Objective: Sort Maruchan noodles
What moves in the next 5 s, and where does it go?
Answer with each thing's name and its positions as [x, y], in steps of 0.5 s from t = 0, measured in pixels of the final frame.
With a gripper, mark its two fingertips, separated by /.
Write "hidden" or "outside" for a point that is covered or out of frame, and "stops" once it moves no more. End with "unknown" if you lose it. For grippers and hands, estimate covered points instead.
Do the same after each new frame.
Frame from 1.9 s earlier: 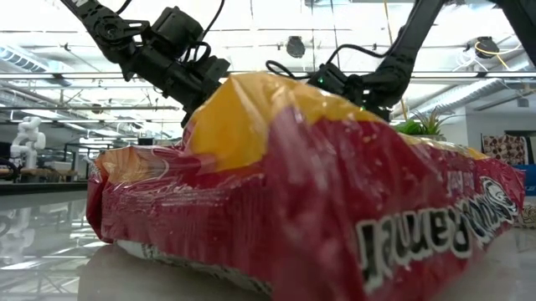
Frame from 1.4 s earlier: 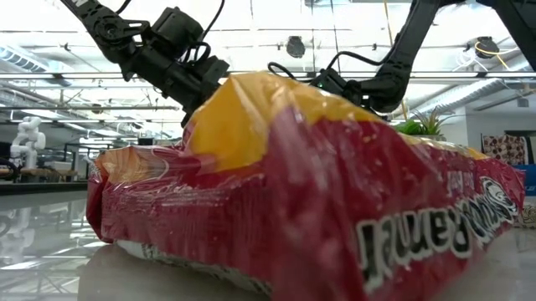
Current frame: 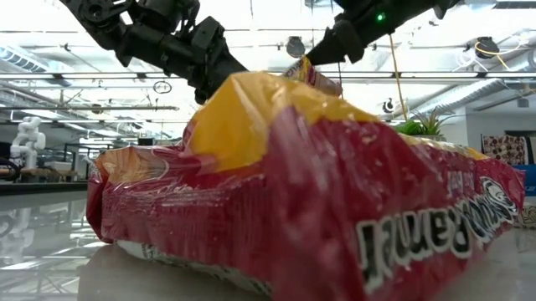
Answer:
red and yellow ramen packet: [301, 94] [294, 82] [288, 72] [286, 70] [250, 59] [159, 30] [40, 6] hidden hidden hidden hidden
robot's left gripper: [251, 96]/[257, 82] [252, 96]/[254, 82] [257, 84]/[258, 71] [256, 84]/[257, 80] [237, 79]/[237, 74] [163, 23]/[158, 14] outside outside outside outside outside
robot's right gripper: [299, 64]/[299, 64] [293, 44]/[293, 44] [288, 38]/[288, 38] [288, 38]/[288, 38] [304, 20]/[306, 18] [332, 0]/outside outside outside outside stops

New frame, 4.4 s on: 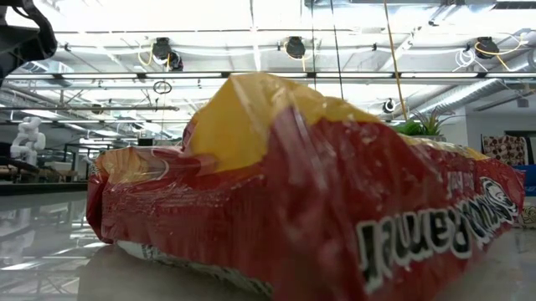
robot's left gripper: outside outside outside outside outside [32, 8]/outside [112, 9]/outside outside outside outside outside
robot's right gripper: outside outside outside outside outside [337, 35]/[338, 36] [360, 82]/[362, 81] [374, 96]/[379, 98] [413, 148]/[421, 149] [435, 156]/[452, 155] [455, 182]/[471, 179]

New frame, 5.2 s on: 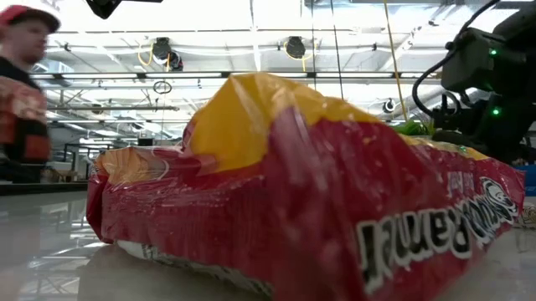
red and yellow ramen packet: hidden hidden hidden hidden hidden hidden hidden hidden [344, 84] [365, 46] [381, 15]
robot's left gripper: outside [171, 2]/outside [173, 4]/outside outside outside outside outside outside [188, 8]/outside [216, 7]/outside [273, 34]/[273, 4]
robot's right gripper: [449, 189]/[466, 188] [443, 195]/[459, 194] [438, 194]/[452, 192] [431, 189]/[444, 187] [429, 187]/[442, 184] [432, 182]/[436, 181] [424, 182]/[424, 182] [388, 144]/[388, 144] [371, 77]/[371, 77] outside outside

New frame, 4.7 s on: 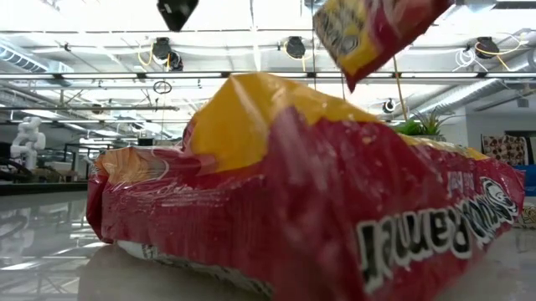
red and yellow ramen packet: [379, 21] [381, 10] [384, 0] hidden hidden hidden hidden hidden hidden hidden hidden
robot's left gripper: outside [300, 37]/[297, 1] [335, 30]/outside [336, 19]/outside outside outside outside outside outside outside outside

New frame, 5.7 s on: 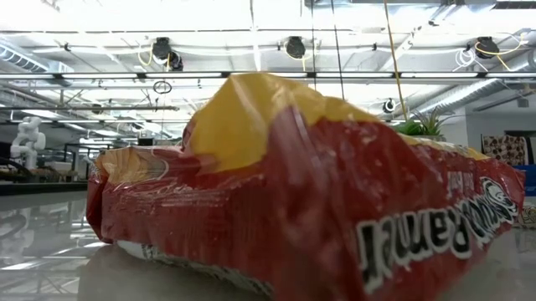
red and yellow ramen packet: hidden hidden hidden [58, 46] [44, 134] [38, 189] stops
robot's left gripper: outside outside [56, 17]/[34, 5] [6, 26]/outside outside [4, 57]/outside [11, 94]/outside outside outside [18, 83]/outside [50, 85]/[34, 84]
robot's right gripper: outside outside outside outside outside outside outside outside [118, 71]/[135, 72] [116, 129]/[136, 133] [114, 172]/[138, 171]

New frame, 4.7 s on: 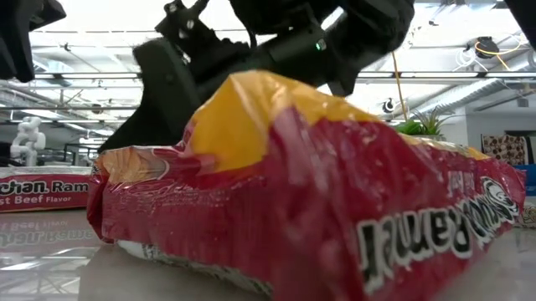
red and yellow ramen packet: [38, 189] [36, 189] [34, 188] [53, 182] [103, 168] [144, 155] [142, 160] [148, 172] [155, 180] [146, 181] [137, 181]
robot's left gripper: [28, 81]/[9, 78] [58, 87]/[44, 86] [59, 88]/[45, 86] [75, 88]/[66, 86] [160, 65]/[158, 60] [135, 55]/[130, 48] [143, 121]/[127, 120] [154, 127]/[152, 140] [133, 132]/[132, 150] [154, 114]/[135, 112] [156, 133]/[111, 171]
robot's right gripper: [109, 150]/[131, 153] [112, 171]/[135, 169] [105, 176]/[116, 175] [130, 158]/[130, 158] [175, 83]/[175, 83] [196, 90]/[196, 90] [200, 97]/[200, 97] [217, 119]/[217, 119] [246, 151]/[246, 151] [249, 140]/[249, 140] [237, 126]/[237, 126]

